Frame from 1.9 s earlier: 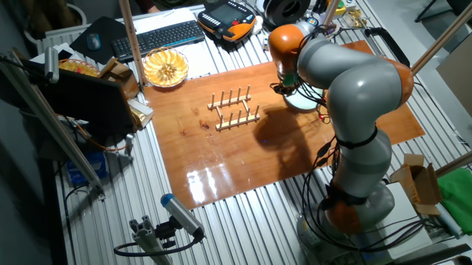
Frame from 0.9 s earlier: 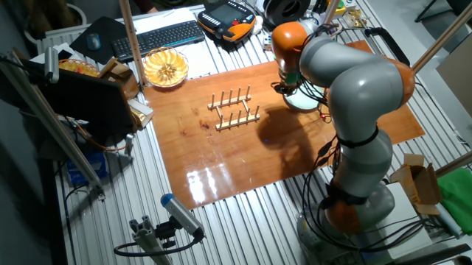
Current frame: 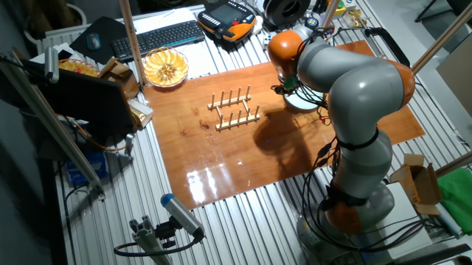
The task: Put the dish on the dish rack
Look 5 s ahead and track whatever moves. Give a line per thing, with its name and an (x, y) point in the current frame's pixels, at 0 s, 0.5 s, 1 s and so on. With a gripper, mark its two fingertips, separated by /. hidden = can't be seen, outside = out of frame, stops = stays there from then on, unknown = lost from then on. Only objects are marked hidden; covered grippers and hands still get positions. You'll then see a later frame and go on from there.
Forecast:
gripper: (288, 93)/(288, 93) (288, 93)/(288, 93) (288, 93)/(288, 93) (281, 96)/(290, 92) (280, 97)/(289, 93) (279, 98)/(288, 94) (280, 98)/(288, 95) (282, 99)/(289, 95) (283, 99)/(289, 96) stops

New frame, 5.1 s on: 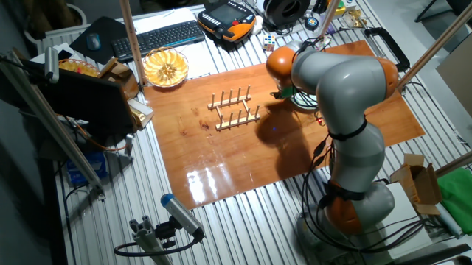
pale green dish: (307, 92) (308, 90) (306, 88) (302, 87) (301, 88) (302, 87) (304, 87) (302, 89) (296, 88) (287, 86) (278, 90)
gripper: (286, 97)/(286, 96) (286, 93)/(287, 93) (284, 90)/(284, 90) (283, 88)/(283, 88) (283, 88)/(283, 88) (283, 88)/(284, 88) (284, 88)/(285, 88) (284, 88)/(285, 88) (280, 86)/(280, 86) (270, 82)/(270, 82) (261, 86)/(261, 86)

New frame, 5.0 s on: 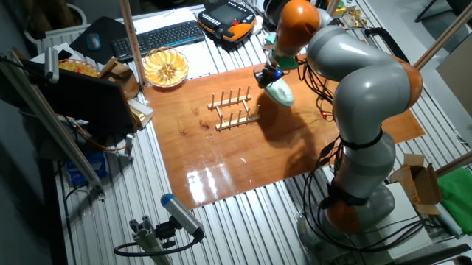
pale green dish: (278, 90) (277, 90) (275, 90) (270, 91) (265, 89) (262, 87) (262, 87) (263, 88) stops
gripper: (261, 86)/(261, 86) (261, 86)/(261, 86) (260, 86)/(261, 86) (253, 86)/(254, 86) (248, 83)/(248, 83) (245, 81)/(245, 81) (246, 79)/(247, 79) stops

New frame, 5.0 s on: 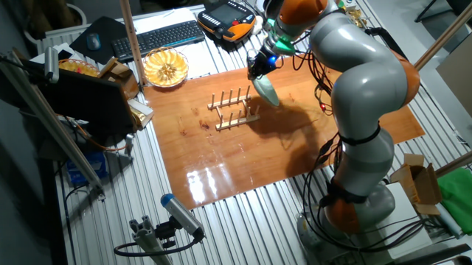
pale green dish: (265, 89) (258, 86) (258, 82) (257, 80) (254, 82) (251, 86) (248, 89) (246, 91) stops
gripper: (250, 78)/(250, 78) (244, 74)/(244, 74) (245, 70)/(245, 70) (245, 69)/(246, 69) (242, 71)/(243, 71) (238, 73)/(238, 73) (236, 75)/(237, 75) stops

